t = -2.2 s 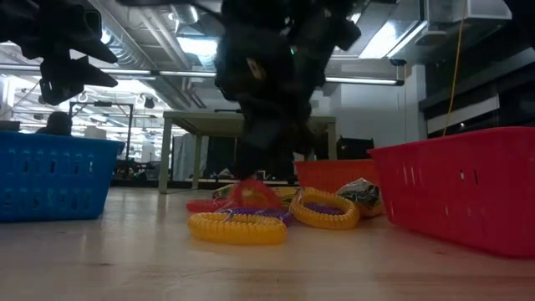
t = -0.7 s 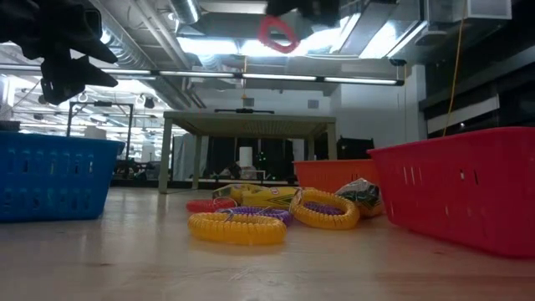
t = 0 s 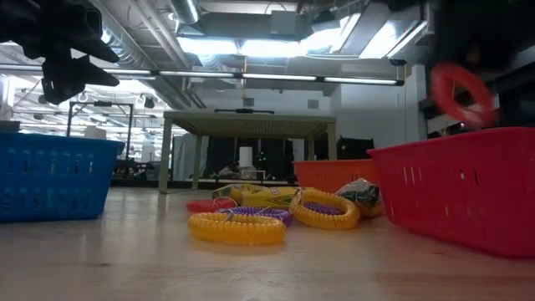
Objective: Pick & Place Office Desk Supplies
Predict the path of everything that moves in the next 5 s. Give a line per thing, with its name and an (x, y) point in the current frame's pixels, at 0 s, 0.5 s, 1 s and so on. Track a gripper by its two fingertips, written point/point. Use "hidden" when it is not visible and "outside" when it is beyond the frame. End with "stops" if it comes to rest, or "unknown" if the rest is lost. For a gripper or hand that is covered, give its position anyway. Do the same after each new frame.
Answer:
red coil keychain: (212, 207) (212, 207) (212, 207) (212, 207) (212, 207) (212, 207) (212, 207) (216, 207) (216, 206) (215, 206) (202, 202)
robot's left gripper: (117, 77)/(117, 55) (119, 77)/(119, 55) (120, 75)/(120, 53) (120, 75)/(119, 53) (120, 75)/(119, 53) (121, 75)/(121, 53) (122, 75)/(121, 54) (121, 76)/(121, 55) (130, 66)/(130, 46) outside outside
robot's right gripper: (432, 73)/(432, 73) (448, 83)/(454, 113) (306, 50)/(312, 74) (241, 76)/(243, 91) (235, 138)/(239, 147) (210, 137)/(215, 148) (208, 177)/(209, 181) (222, 217)/(221, 218) (220, 217)/(221, 217) (213, 208)/(214, 208) (199, 196)/(200, 196)

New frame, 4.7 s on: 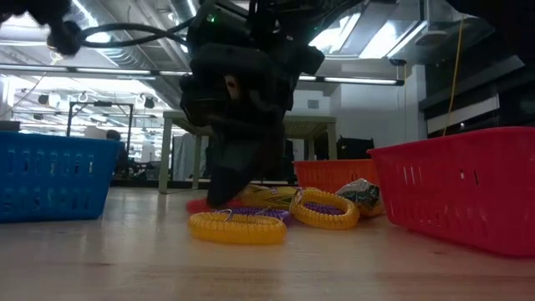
red coil keychain: (214, 206) (194, 199) (223, 160) (264, 114) (298, 93) hidden hidden hidden hidden hidden hidden
purple coil keychain: (254, 217) (254, 217) (254, 217) (254, 217) (254, 217) (254, 217) (254, 217) (254, 217) (254, 217) (256, 215) (283, 186)
robot's left gripper: outside (75, 27)/(69, 18) (78, 29)/(75, 24) (72, 30)/(67, 24) (72, 29)/(68, 23) (88, 42)/(85, 37) (127, 65)/(125, 61) (136, 70)/(135, 66) stops
robot's right gripper: (211, 205)/(212, 205) (188, 189)/(189, 189) (185, 181)/(185, 181) (264, 95)/(265, 95) (350, 87)/(350, 88) (450, 138)/(450, 138) (532, 146)/(521, 155) (331, 49)/(342, 77) (271, 147)/(280, 164) (213, 210)/(229, 218) (231, 221)/(233, 221)

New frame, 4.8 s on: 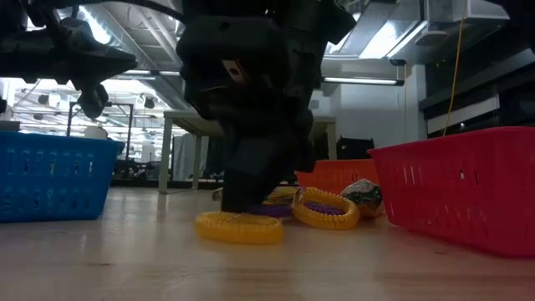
purple coil keychain: (258, 212) (320, 147) (382, 82) hidden hidden hidden hidden hidden hidden hidden hidden
yellow coil keychain: (325, 209) (325, 209) (325, 209) (325, 209) (325, 209) (325, 209) (325, 209) (325, 209) (326, 210) (323, 198) (317, 205)
robot's right gripper: (229, 221)/(236, 224) (230, 143)/(231, 143) (348, 58)/(348, 59) (486, 93)/(485, 94) (499, 125)/(490, 135) (334, 50)/(340, 74) (270, 113)/(281, 135) (246, 149)/(260, 167) (304, 132)/(309, 143) (305, 196)/(311, 200) (303, 192)/(304, 193)

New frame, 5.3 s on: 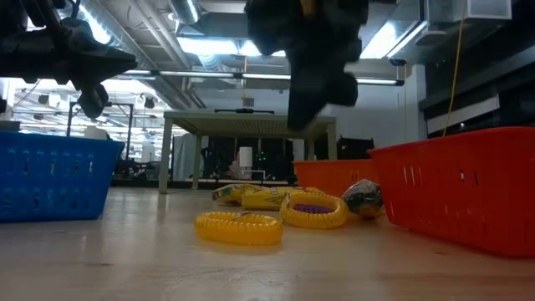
purple coil keychain: (315, 213) (315, 213) (315, 213) (313, 194) (295, 183) (271, 211) (270, 211) (270, 211) (269, 210) (266, 187) (296, 101)
yellow coil keychain: (314, 210) (314, 210) (314, 210) (310, 190) (283, 179) (257, 206) (256, 207) (255, 207) (254, 207) (245, 204) (242, 209)
robot's right gripper: (292, 130)/(292, 131) (295, 148)/(304, 161) (308, 216)/(315, 218) (310, 210)/(311, 211) (285, 170)/(287, 171) (277, 167)/(285, 175) (254, 165)/(265, 173) (266, 188)/(278, 193) (274, 212)/(277, 213) (272, 186)/(273, 186) (303, 131)/(303, 131)

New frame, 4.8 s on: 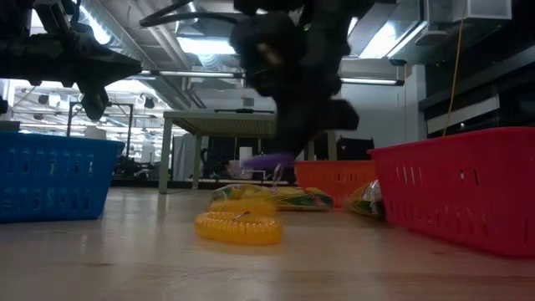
purple coil keychain: (269, 161) (336, 10) (503, 39) hidden hidden hidden hidden hidden hidden hidden hidden
robot's right gripper: (282, 162)/(282, 162) (347, 23)/(347, 23) (532, 39)/(532, 39) (526, 157)/(527, 158) (491, 97)/(501, 124) (299, 31)/(312, 53) (228, 82)/(247, 100) (233, 144)/(254, 156) (246, 201)/(265, 206) (244, 208)/(268, 214) (238, 194)/(262, 201)

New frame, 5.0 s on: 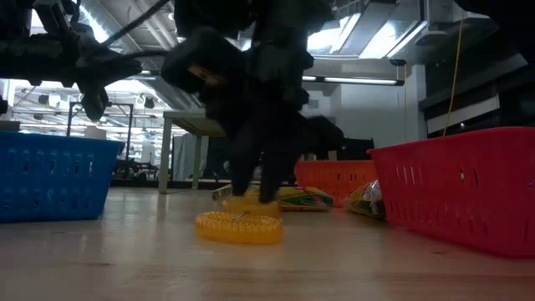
yellow coil keychain: (252, 207) (251, 207) (249, 208) (247, 209) (247, 209) (257, 145) (300, 28) hidden (497, 59) hidden hidden
robot's right gripper: (238, 194)/(262, 201) (223, 171)/(245, 178) (213, 176)/(236, 184) (218, 197)/(238, 203) (225, 197)/(226, 197) (246, 121)/(246, 121) outside outside (467, 45)/(467, 45) (490, 131)/(491, 131) (462, 83)/(485, 105)

